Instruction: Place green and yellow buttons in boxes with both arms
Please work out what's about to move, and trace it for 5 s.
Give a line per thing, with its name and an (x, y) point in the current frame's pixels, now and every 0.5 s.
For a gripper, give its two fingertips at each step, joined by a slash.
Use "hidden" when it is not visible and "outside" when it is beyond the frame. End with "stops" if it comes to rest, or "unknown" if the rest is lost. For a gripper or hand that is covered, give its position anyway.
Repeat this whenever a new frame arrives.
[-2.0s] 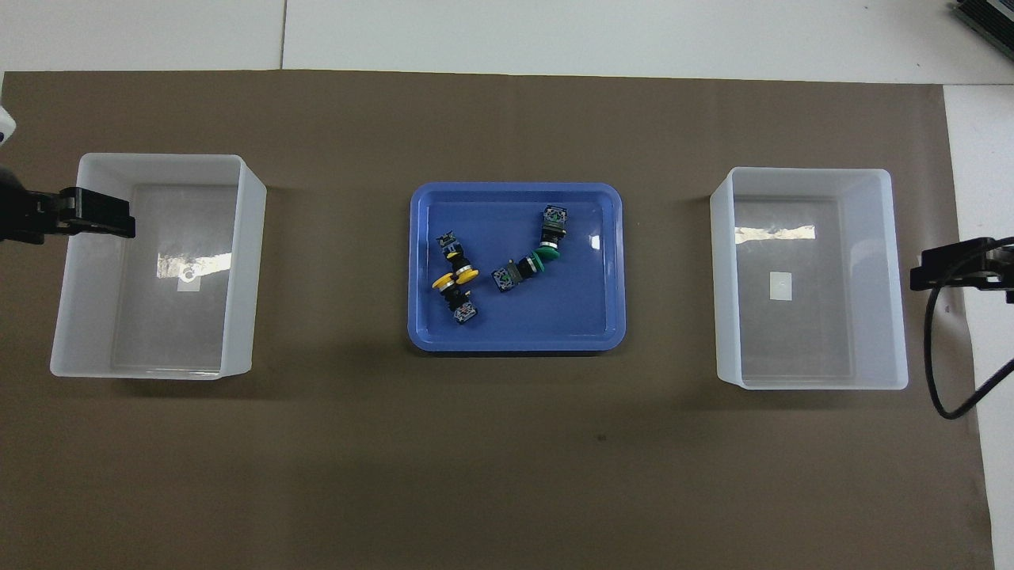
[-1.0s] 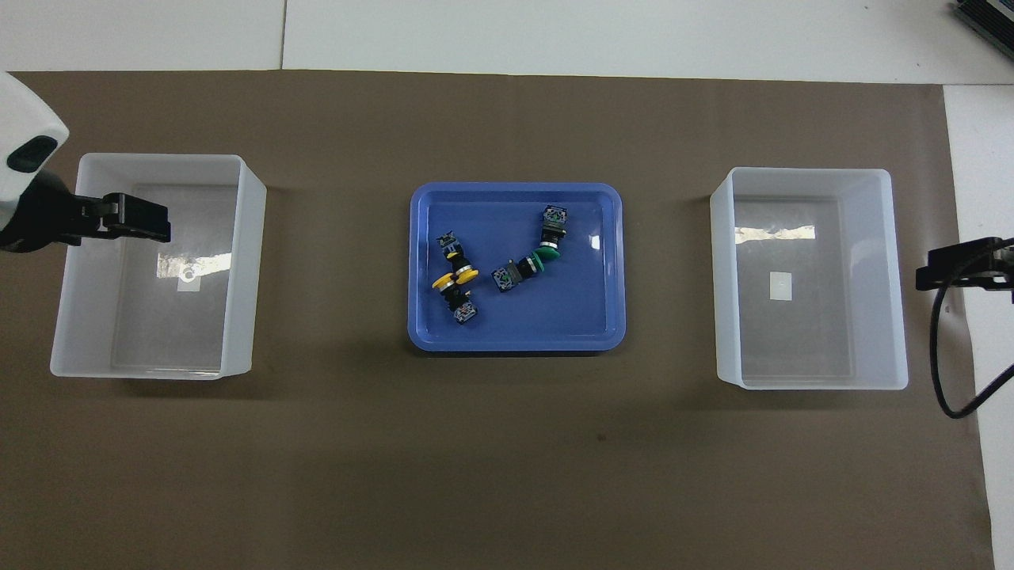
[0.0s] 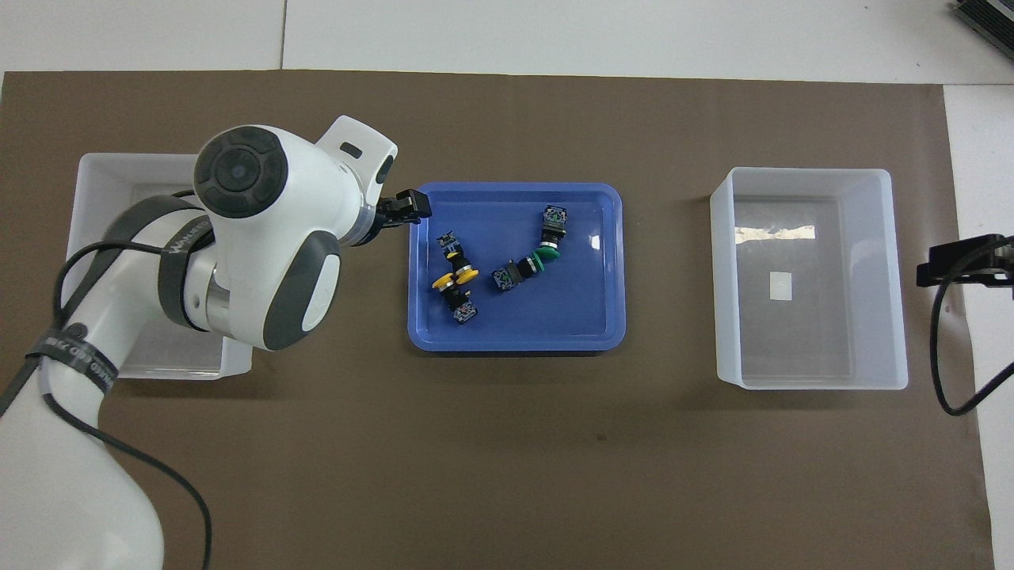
yellow button: (455, 298) (455, 298) (455, 298) (455, 298) (455, 298) (455, 298) (456, 298) (456, 298) (457, 296) (450, 283) (407, 240)
robot's left gripper: (411, 214)/(351, 231) (458, 236)/(402, 250) (470, 253)/(419, 278) (464, 252)/(417, 282) (456, 257)/(417, 285) (460, 263)/(430, 286) (456, 266)/(436, 282) (455, 267)/(438, 281) (455, 267)/(438, 281) (457, 255)/(440, 270) (417, 209)/(399, 226)
robot's right gripper: outside/(926, 275) (1012, 287)/(920, 276) (1003, 288)/(911, 277) (987, 284)/(896, 276) (982, 286)/(892, 278) (978, 289)/(888, 281) (976, 293)/(887, 285) (978, 297)/(888, 288) (977, 297)/(888, 289) (977, 298)/(888, 289) (968, 289)/(880, 281)

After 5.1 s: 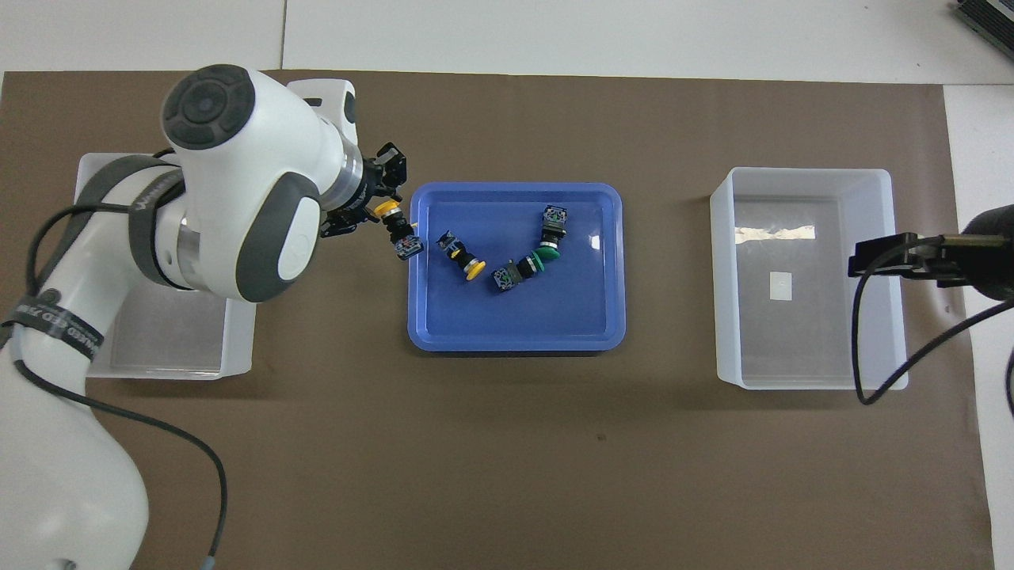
yellow button: (396, 230) (241, 201) (168, 234) (142, 261) (162, 279) (171, 282) (167, 273) stops
green button: (551, 231) (551, 231) (551, 231) hidden (551, 230) (557, 224) (567, 213) (640, 196) (737, 220) (830, 256) (800, 273)
robot's left gripper: (391, 193)/(373, 212) (237, 163)/(216, 181) (123, 185)/(98, 196) (157, 243)/(133, 249) (180, 254)/(160, 259) (177, 253)/(170, 254) (177, 216)/(126, 224) (247, 211)/(195, 222) (358, 195)/(300, 225) (442, 218)/(400, 261) (463, 224)/(426, 267)
robot's right gripper: (940, 276)/(855, 266) (750, 234)/(680, 218) (616, 231)/(559, 209) (551, 257)/(501, 236) (565, 258)/(515, 238) (563, 264)/(524, 249) (568, 246)/(547, 237) (628, 235)/(602, 225) (815, 229)/(785, 227) (852, 281)/(826, 282) (835, 290)/(798, 292)

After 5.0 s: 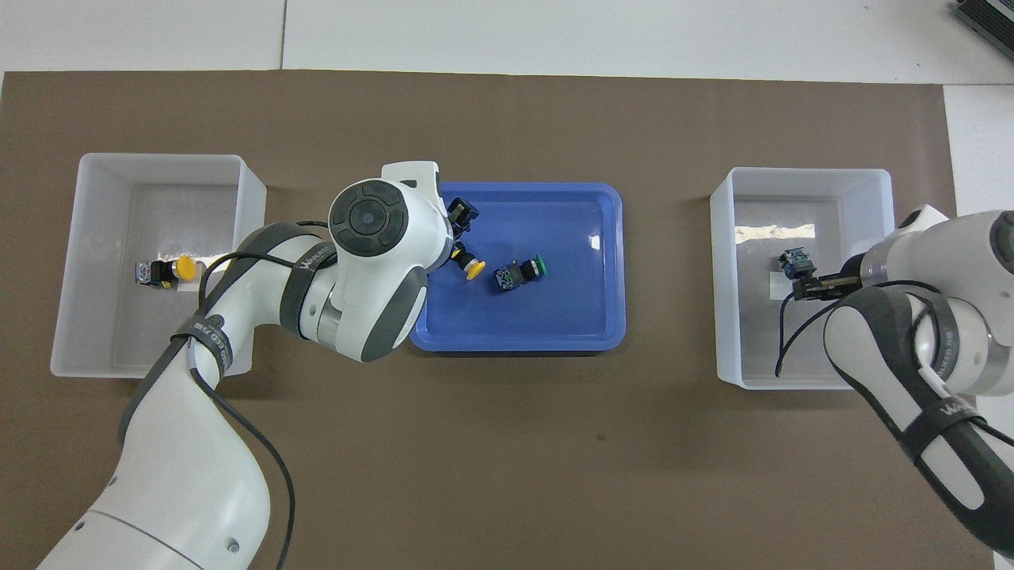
yellow button: (461, 258) (461, 258) (462, 257) (463, 256) (460, 251) (407, 222) (304, 184) (216, 182) (151, 217) (193, 277) (210, 281)
robot's left gripper: (463, 224)/(426, 267) (471, 226)/(436, 268) (473, 236)/(447, 267) (467, 244)/(455, 259) (464, 243)/(452, 258) (426, 201)/(412, 217) (288, 173)/(267, 185) (160, 179)/(137, 184) (163, 232)/(141, 235) (214, 276)/(194, 278) (219, 277)/(199, 278)
robot's right gripper: (834, 290)/(800, 292) (832, 267)/(772, 268) (876, 251)/(806, 248) (973, 279)/(886, 272) (986, 285)/(896, 280) (962, 277)/(873, 273) (776, 234)/(702, 218) (630, 244)/(574, 212) (549, 275)/(507, 237) (540, 283)/(498, 247) (529, 285)/(507, 267)

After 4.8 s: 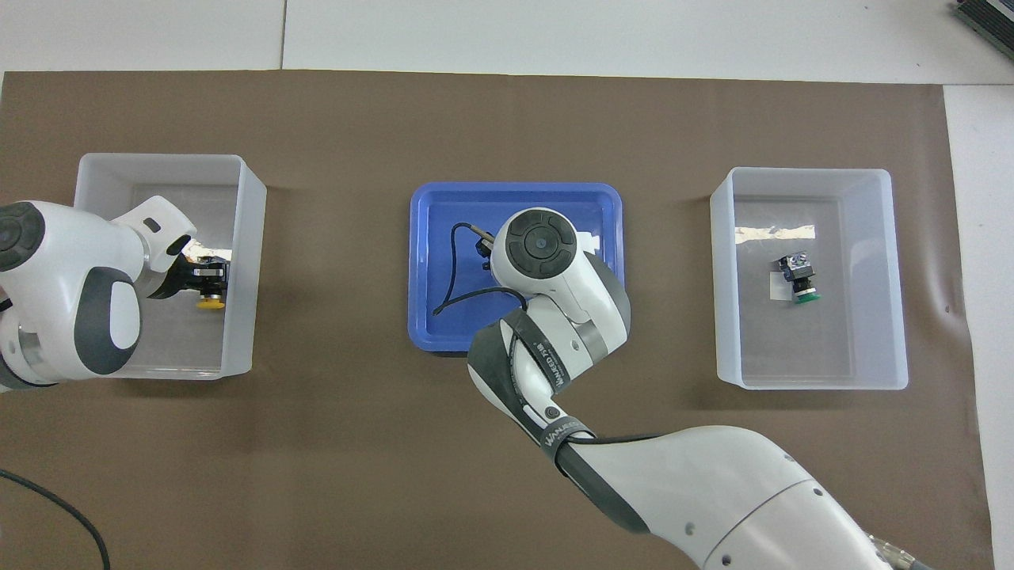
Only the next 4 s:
green button: hidden hidden (684, 237) (791, 255) (785, 289) (776, 296) stops
robot's left gripper: (220, 280)/(201, 281) (219, 274)/(197, 276) (208, 240)/(156, 243) (155, 224)/(93, 226) (163, 242)/(87, 237) (158, 286)/(75, 282) (111, 265)/(24, 266) (92, 234)/outside (109, 244)/(15, 242)
robot's right gripper: (533, 289)/(501, 263) (530, 272)/(511, 256) (714, 245)/(684, 235) (824, 273)/(796, 272) (800, 301)/(772, 302) (822, 293)/(765, 295) (877, 256)/(809, 253) (997, 268)/(909, 261) outside/(927, 277)

